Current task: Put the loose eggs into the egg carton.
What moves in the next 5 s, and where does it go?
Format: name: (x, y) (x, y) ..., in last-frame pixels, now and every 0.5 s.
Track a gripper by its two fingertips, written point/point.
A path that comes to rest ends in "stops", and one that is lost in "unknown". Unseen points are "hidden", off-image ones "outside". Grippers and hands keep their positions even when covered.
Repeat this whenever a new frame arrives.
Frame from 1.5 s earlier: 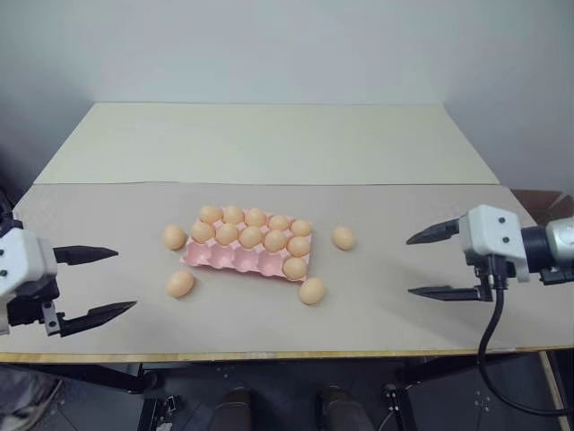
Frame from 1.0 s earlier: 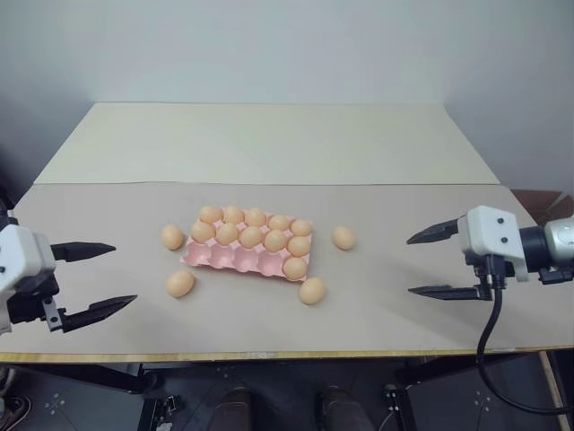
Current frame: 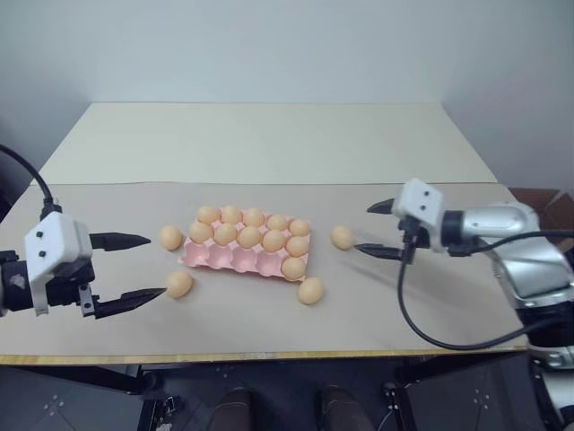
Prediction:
brown egg: (342, 238) (341, 233) (340, 227) (321, 223) (292, 245) (269, 263) stops
left gripper: (151, 241)/(167, 288) (151, 245)/(167, 292) (152, 249)/(167, 296) (149, 255)/(164, 301) (146, 259)/(162, 305) (145, 260)/(161, 305) (146, 262)/(160, 308) (147, 268)/(160, 313) (149, 264)/(161, 310) (150, 267)/(163, 313) (152, 272)/(164, 318)
right gripper: (366, 211)/(353, 246) (356, 212)/(343, 242) (347, 213)/(332, 237) (322, 206)/(309, 231) (291, 217)/(278, 249) (267, 225)/(256, 263) (347, 246)/(342, 289) (411, 261)/(411, 309) (354, 262)/(347, 303) (316, 268)/(303, 301) (314, 274)/(304, 303)

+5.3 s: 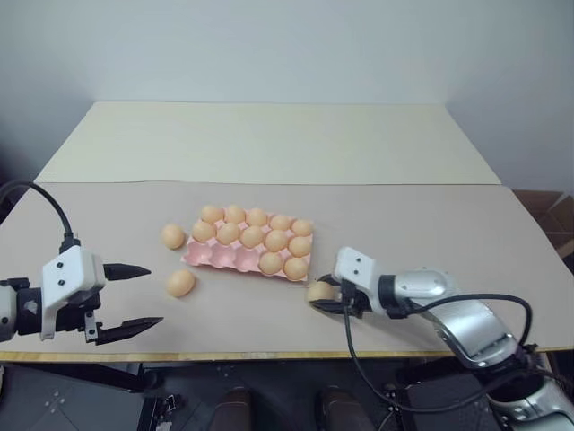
brown egg: (320, 295) (296, 245) (268, 249) (239, 253) (238, 260) (238, 260) (243, 260) stops
brown egg: (178, 284) (178, 284) (178, 284) (178, 284) (178, 284) (178, 284) (178, 284) (178, 284) (179, 284) (181, 284) (189, 270)
left gripper: (152, 272)/(163, 318) (144, 279)/(158, 324) (143, 283)/(157, 328) (142, 287)/(157, 332) (138, 288)/(154, 332) (132, 289)/(149, 332) (126, 290)/(146, 332) (131, 274)/(158, 309) (147, 272)/(174, 298) (165, 275)/(191, 291) (180, 261)/(206, 275)
right gripper: (317, 279)/(309, 303) (292, 229)/(284, 258) (262, 225)/(258, 261) (232, 222)/(231, 265) (272, 236)/(271, 280) (320, 253)/(318, 300) (322, 258)/(318, 305) (321, 257)/(315, 301) (320, 254)/(312, 297) (319, 251)/(309, 293) (319, 247)/(308, 291)

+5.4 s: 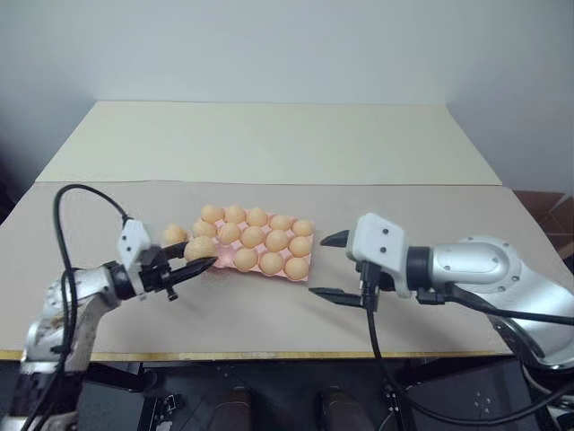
brown egg: (200, 251) (213, 250) (218, 253) stops
brown egg: (171, 237) (171, 237) (171, 237) (171, 237) (171, 237) (171, 237) (171, 237) (171, 237) (166, 232) (159, 226) (162, 224)
left gripper: (191, 242)/(218, 258) (210, 229)/(229, 250) (183, 237)/(201, 263) (97, 271)/(123, 298) (53, 279)/(93, 307) (65, 247)/(112, 270) (130, 222)/(167, 238) (151, 219)/(185, 232) (155, 215)/(184, 227) (157, 211)/(181, 221) (169, 209)/(187, 220)
right gripper: (319, 243)/(309, 289) (324, 243)/(310, 288) (323, 246)/(309, 290) (316, 250)/(306, 296) (314, 246)/(307, 293) (313, 242)/(305, 287) (319, 238)/(307, 282) (324, 238)/(310, 281) (326, 237)/(311, 280) stops

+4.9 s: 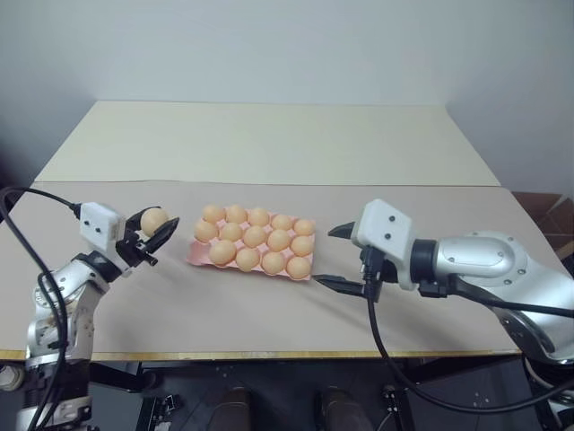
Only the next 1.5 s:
brown egg: (154, 222) (188, 235) (199, 252) (199, 252)
left gripper: (160, 207)/(179, 217) (196, 215)/(213, 232) (187, 218)/(211, 247) (140, 241)/(165, 279)
right gripper: (327, 234)/(311, 277) (332, 231)/(312, 272) (339, 231)/(320, 272) (367, 231)/(352, 273)

